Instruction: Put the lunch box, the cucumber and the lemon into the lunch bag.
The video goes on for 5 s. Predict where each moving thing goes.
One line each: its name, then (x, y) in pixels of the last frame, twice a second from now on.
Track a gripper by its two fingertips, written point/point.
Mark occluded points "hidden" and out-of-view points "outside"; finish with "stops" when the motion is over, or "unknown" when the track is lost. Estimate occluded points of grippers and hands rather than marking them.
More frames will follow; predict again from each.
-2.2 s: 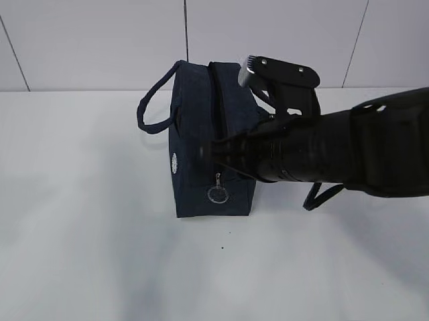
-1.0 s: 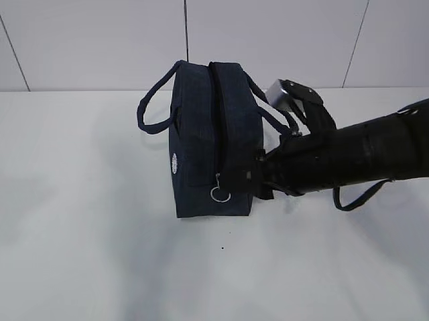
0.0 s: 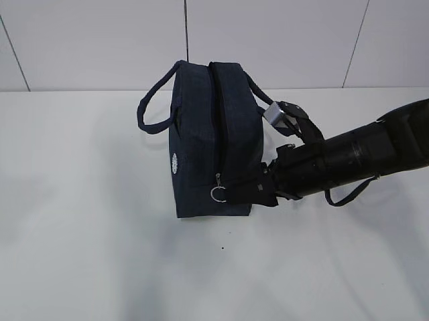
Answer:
robot's right gripper: (226, 199)/(238, 194) (228, 203)/(237, 191) (229, 207)/(235, 190) (227, 214)/(233, 198) (223, 205)/(230, 189) (218, 207)/(225, 191) (217, 210)/(224, 195) (216, 208)/(223, 193) (215, 209)/(222, 194) (203, 207)/(212, 193) (210, 203)/(214, 197)

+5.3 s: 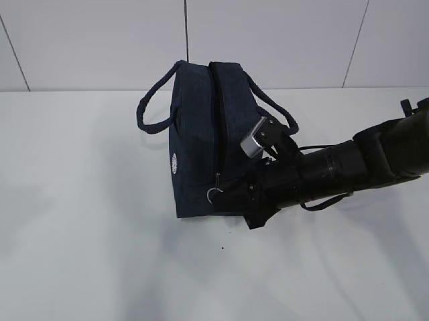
navy blue lunch bag: (214, 138) (212, 139) (210, 142) (206, 145) stops
robot's left gripper: outside outside outside outside outside outside (111, 164)/(131, 172) (148, 146)/(168, 158) (171, 144)/(187, 152) (185, 153)/(185, 153) (185, 154)/(185, 154)
robot's right gripper: (213, 206)/(213, 205) (207, 214)/(207, 214) (202, 196)/(202, 196) (198, 170)/(198, 170) (196, 129)/(196, 129) (199, 119)/(199, 119) (199, 119)/(199, 119) (199, 119)/(199, 119) (199, 119)/(199, 119) (199, 119)/(199, 119) (200, 94)/(200, 94)

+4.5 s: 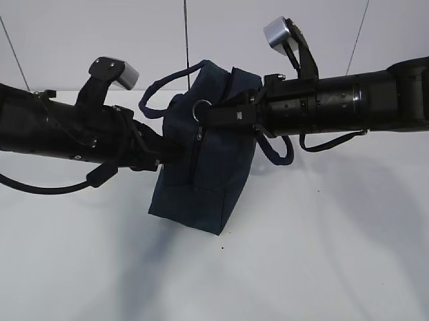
navy blue lunch bag: (206, 145) (206, 145) (206, 145) (207, 150) (207, 156) (206, 166) (206, 174) (205, 179) stops
robot's left gripper: (185, 153)/(185, 153) (185, 154)/(185, 155) (185, 155)/(185, 155) (186, 167)/(186, 167) (183, 191)/(183, 191) (183, 213)/(183, 213) (180, 223)/(180, 223) (173, 232)/(173, 232) (168, 222)/(176, 225) (155, 181)/(172, 186) (145, 91)/(166, 90)
robot's right gripper: (199, 119)/(199, 119) (200, 94)/(200, 94) (210, 77)/(210, 77) (215, 77)/(215, 77) (219, 63)/(219, 63) (216, 66)/(216, 66) (218, 61)/(218, 61) (215, 71)/(215, 71) stops

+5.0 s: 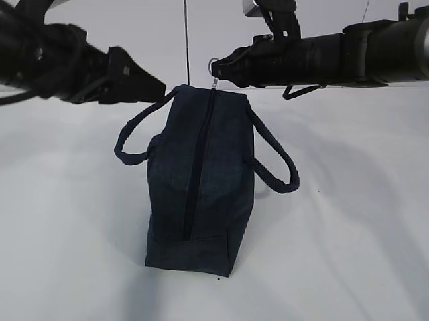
navy blue lunch bag: (202, 178) (201, 178) (194, 177) (189, 176) (170, 165) (161, 149) (157, 137) (161, 141) (184, 135) (222, 120) (216, 133)
robot's left gripper: (143, 96)/(163, 95) (167, 102)/(187, 100) (169, 116)/(185, 114) (174, 119)/(174, 119) (163, 103)/(163, 103) (160, 79)/(160, 79) (165, 61)/(165, 61) (167, 71)/(167, 71) (187, 65)/(187, 65) (219, 51)/(219, 51) (199, 76)/(213, 62)
robot's right gripper: (214, 70)/(214, 70) (213, 70)/(213, 70) (212, 70)/(212, 70) (212, 70)/(212, 70) (220, 64)/(220, 64) (219, 61)/(219, 61) (220, 62)/(220, 62) (213, 61)/(224, 63) outside outside outside

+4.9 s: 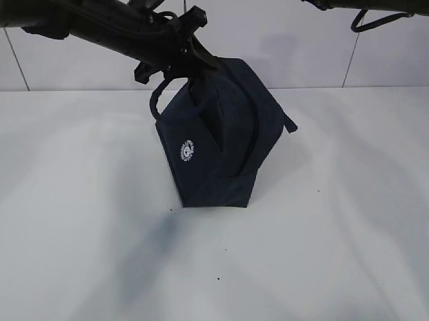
navy blue lunch bag: (219, 132) (206, 136) stops
robot's left gripper: (211, 71)/(218, 64) (166, 76)/(183, 61) (102, 11)/(125, 7) outside outside stops

